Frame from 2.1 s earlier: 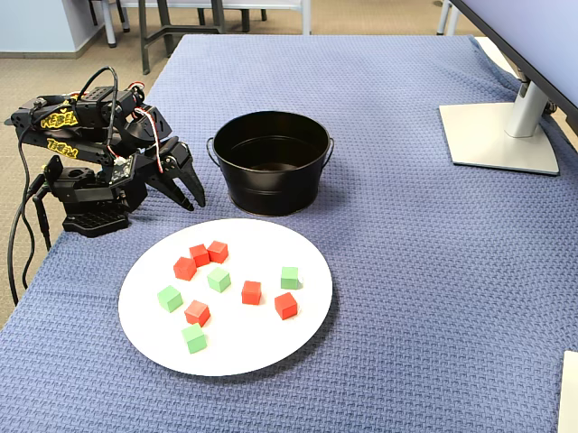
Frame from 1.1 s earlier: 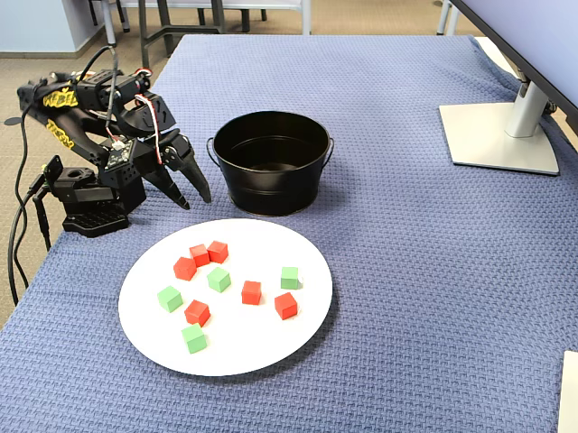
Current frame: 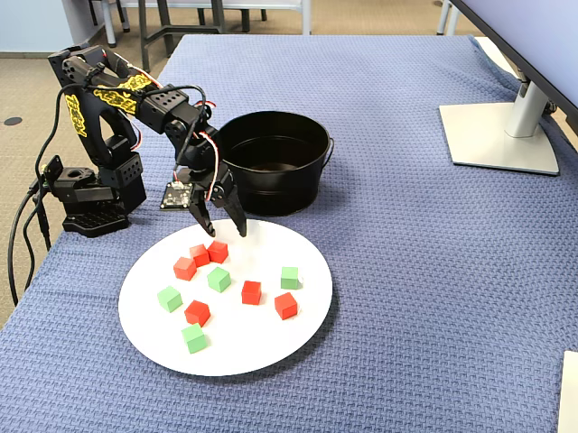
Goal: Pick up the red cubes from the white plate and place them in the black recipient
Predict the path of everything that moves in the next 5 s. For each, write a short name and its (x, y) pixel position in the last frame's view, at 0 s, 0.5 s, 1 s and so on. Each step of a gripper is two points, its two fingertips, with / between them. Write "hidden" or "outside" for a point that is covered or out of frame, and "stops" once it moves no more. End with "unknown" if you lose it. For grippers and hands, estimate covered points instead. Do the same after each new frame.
red cube: (218, 252) (219, 252) (221, 253) (228, 220) (252, 175) (274, 148) (265, 165) hidden hidden hidden hidden
gripper: (219, 239)/(235, 239) (220, 251)/(236, 252) (218, 256)/(225, 257) (218, 241)/(221, 241) (252, 180)/(255, 179) (274, 121)/(278, 119) (254, 179)/(279, 174) (215, 234)/(241, 231) (194, 221)/(214, 211) (181, 230)/(198, 219) (175, 249)/(191, 238)

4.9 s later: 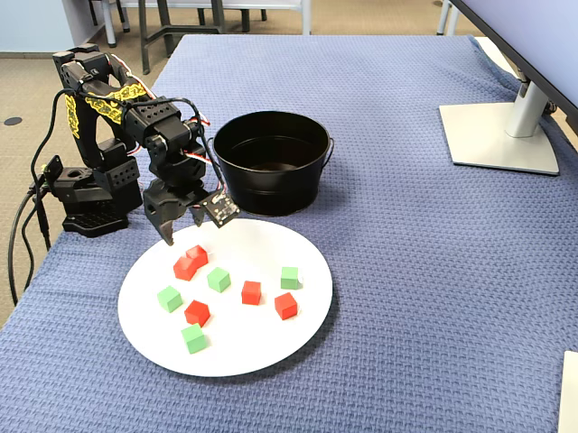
red cube: (197, 256) (197, 256) (197, 256) (197, 256) (194, 258) (206, 239) (248, 171) (266, 161) (264, 163) stops
gripper: (176, 246)/(192, 235) (179, 263)/(194, 252) (185, 268)/(200, 258) (189, 268)/(201, 260) (190, 270)/(197, 266) (200, 256)/(203, 255) (239, 174)/(242, 173) (274, 134)/(277, 132) (254, 163)/(279, 151) (206, 242)/(232, 242) (186, 246)/(204, 248)

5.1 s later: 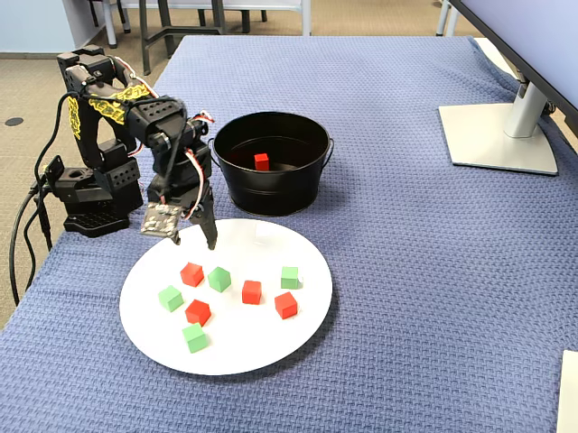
red cube: (191, 274) (191, 274) (191, 274) (191, 274) (194, 264) (200, 248) (229, 190) (264, 123) (282, 157) (285, 167) (285, 167)
gripper: (183, 247)/(201, 249) (181, 269)/(198, 272) (183, 279)/(199, 284) (185, 280)/(198, 286) (189, 276)/(192, 277) (195, 264)/(197, 264) (229, 179)/(231, 179) (270, 119)/(273, 118) (269, 133)/(288, 122) (221, 216)/(239, 215) (185, 284)/(200, 289)

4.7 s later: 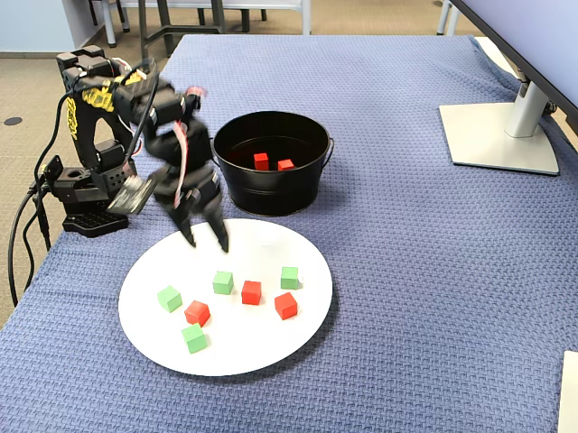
red cube: (197, 313) (197, 313) (197, 313) (197, 312) (198, 290) (254, 160) (245, 166) hidden hidden hidden hidden
gripper: (200, 249)/(218, 252) (184, 296)/(199, 302) (186, 314)/(201, 320) (193, 315)/(203, 317) (193, 297)/(196, 298) (251, 162)/(254, 161) (265, 119)/(274, 112) (258, 171)/(282, 161) (228, 260)/(249, 259) (231, 288)/(253, 289) (246, 294)/(268, 294)

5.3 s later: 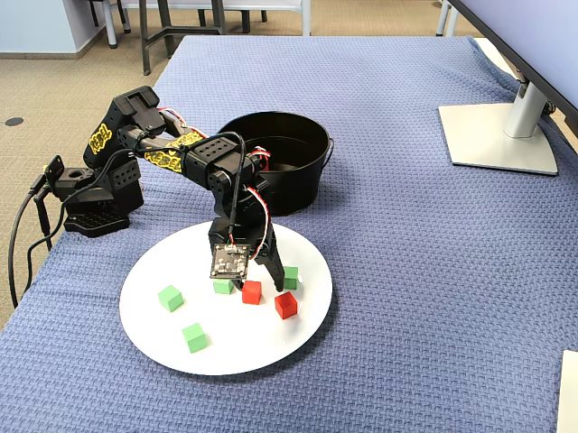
red cube: (251, 292) (250, 293) (253, 225) (276, 141) hidden hidden hidden hidden hidden hidden hidden
red cube: (286, 306) (286, 306) (286, 306) (286, 306) (286, 306) (286, 306) (286, 306) (286, 306) (286, 306) (286, 307) (283, 250)
gripper: (247, 293)/(269, 294) (248, 294)/(251, 294) (253, 222)/(256, 222) (274, 141)/(277, 139) (270, 172)/(299, 160) (246, 266)/(277, 260) (254, 295)/(283, 282) (266, 310)/(294, 299) (275, 314)/(294, 306) (280, 311)/(285, 309) (279, 280)/(282, 279)

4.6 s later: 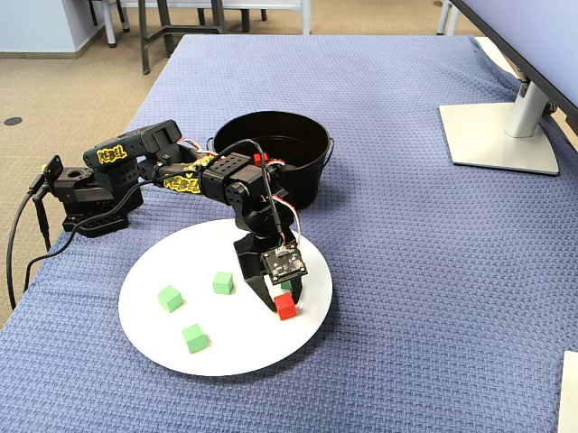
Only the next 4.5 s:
red cube: (285, 307) (283, 236) (280, 165) (279, 144) (279, 155) (278, 167) stops
gripper: (280, 311)/(284, 309) (273, 263)/(277, 261) (277, 158)/(280, 156) (275, 126)/(298, 110) (243, 169)/(246, 167) (211, 231)/(211, 231) (208, 214)/(208, 214) (195, 203)/(195, 203) stops

